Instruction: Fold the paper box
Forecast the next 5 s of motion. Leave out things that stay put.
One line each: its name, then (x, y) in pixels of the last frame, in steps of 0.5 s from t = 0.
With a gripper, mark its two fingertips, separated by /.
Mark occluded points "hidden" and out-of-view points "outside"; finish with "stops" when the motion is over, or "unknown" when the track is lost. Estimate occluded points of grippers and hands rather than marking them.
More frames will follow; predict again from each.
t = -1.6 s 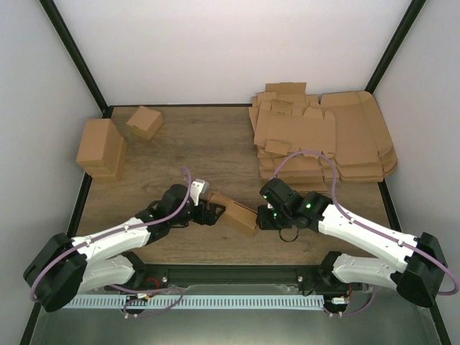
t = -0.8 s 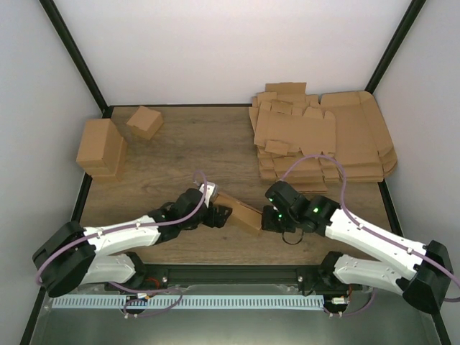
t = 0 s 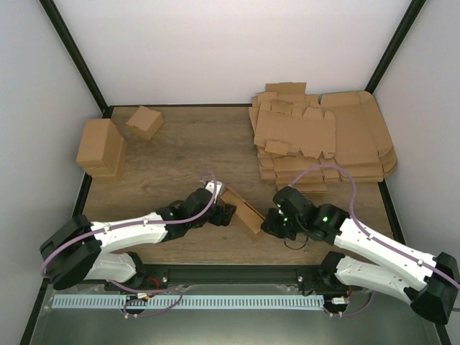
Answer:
robot's left gripper: (217, 203)/(236, 209) (219, 202)/(238, 209) (220, 202)/(239, 208) (222, 201)/(241, 207) (223, 200)/(243, 207) (224, 200)/(243, 207) (223, 200)/(243, 207) (223, 200)/(243, 206) (223, 199)/(243, 206) (220, 200)/(241, 207) (210, 190)/(235, 197)
robot's right gripper: (262, 226)/(262, 227) (262, 226)/(263, 227) (263, 227)/(263, 227) (264, 228)/(265, 229) (266, 229)/(266, 230) (267, 230)/(267, 230) (266, 230)/(266, 230) (265, 230)/(265, 230) (264, 231)/(264, 231) (261, 231)/(263, 231) (260, 233)/(269, 234)

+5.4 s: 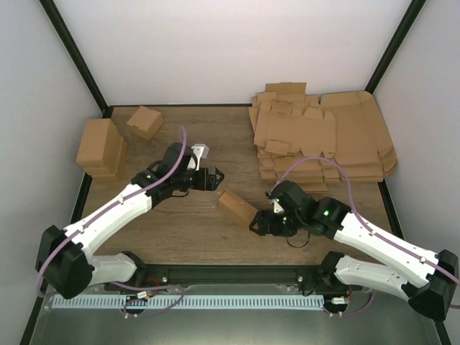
robot's left gripper: (205, 174)/(224, 176) (232, 175)/(232, 175) (234, 190)/(234, 190) (233, 193)/(234, 193) (233, 195)/(233, 195) (233, 196)/(233, 196) (232, 198)/(233, 198) (233, 198)/(233, 198) (234, 183)/(234, 183) (232, 192)/(232, 192) (231, 194)/(231, 194)
robot's right gripper: (250, 227)/(267, 228) (244, 206)/(244, 207) (246, 215)/(246, 215) (246, 222)/(246, 222) (248, 211)/(248, 211) (249, 222)/(249, 222) (249, 218)/(249, 218) (250, 225)/(250, 225) (252, 214)/(252, 214) (253, 221)/(253, 221) (253, 221)/(253, 221)

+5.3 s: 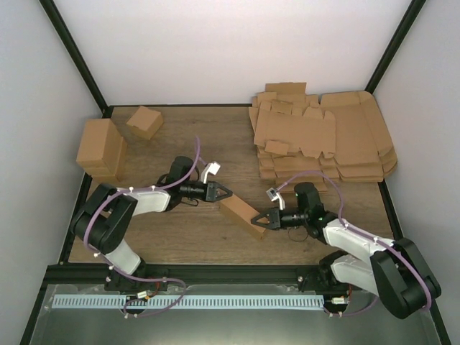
brown cardboard box: (243, 214) (241, 204) (241, 202) (241, 202) (241, 202) (241, 203) (241, 203) (241, 205) (245, 217) stops
robot's left gripper: (231, 194)/(232, 194) (220, 196)/(220, 196) (222, 178)/(222, 178) (226, 177)/(227, 177) (225, 191)/(225, 191) (226, 185)/(226, 185) (223, 190)/(224, 190) (222, 198)/(222, 198) (222, 231)/(225, 231) (205, 219)/(221, 217) (205, 225)/(222, 220)
robot's right gripper: (252, 221)/(252, 221) (252, 205)/(252, 205) (253, 198)/(253, 198) (252, 197)/(252, 197) (253, 208)/(253, 208) (251, 195)/(251, 195) (252, 199)/(252, 199) (258, 203)/(258, 203) (266, 225)/(269, 226) (264, 208)/(277, 212) (264, 212)/(272, 215)

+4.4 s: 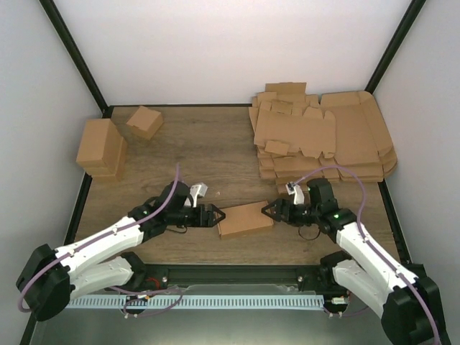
brown cardboard box: (245, 219) (244, 220) (243, 219) (243, 215) (242, 211) (213, 173) (130, 126) (91, 119) (83, 125) (83, 128) (86, 130)
robot's left gripper: (210, 217)/(225, 216) (203, 223)/(221, 218) (206, 227)/(222, 221) (213, 226)/(228, 219) (222, 220)/(229, 215) (198, 187)/(204, 181) (112, 138)/(114, 128) (87, 142)/(84, 129) (82, 143)/(77, 130) (86, 143)/(80, 131) (89, 146)/(83, 133)
robot's right gripper: (263, 210)/(275, 214) (264, 209)/(273, 213) (266, 212)/(269, 213) (269, 211)/(271, 212) (268, 211)/(270, 212) (271, 191)/(276, 192) (272, 190)/(277, 191) (274, 187)/(280, 188) stops

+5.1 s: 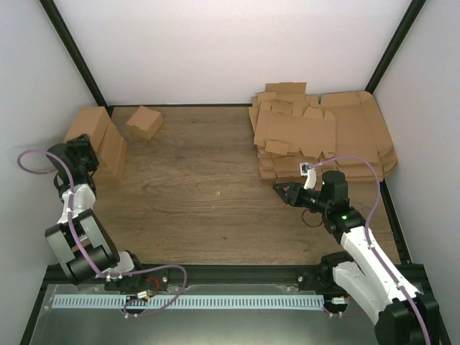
robot's left gripper: (89, 147)/(83, 134) (89, 147)/(83, 134) (89, 148)/(82, 134) (91, 155)/(81, 132) (93, 159)/(82, 134) (91, 160)/(80, 134) (87, 157)/(77, 131) (87, 158)/(78, 132) (94, 160)/(102, 137) (148, 182)/(166, 171) (139, 171)/(165, 167)
robot's right gripper: (274, 186)/(280, 187) (274, 186)/(280, 187) (274, 186)/(280, 187) (274, 186)/(280, 187) (273, 186)/(280, 187) (273, 186)/(280, 187) (273, 186)/(280, 187) (273, 186)/(280, 187) (272, 178)/(290, 179) (280, 178)/(302, 174) (291, 170)/(317, 168)

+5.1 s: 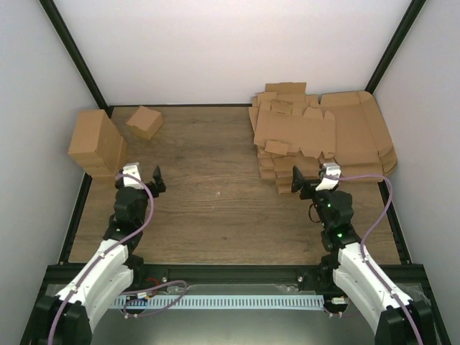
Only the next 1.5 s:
robot's left gripper: (131, 171)/(158, 166) (122, 171)/(150, 166) (122, 171)/(149, 167) (128, 159)/(154, 157)
robot's right gripper: (295, 167)/(322, 165) (298, 173)/(325, 173) (303, 163)/(329, 162) (299, 159)/(325, 157)

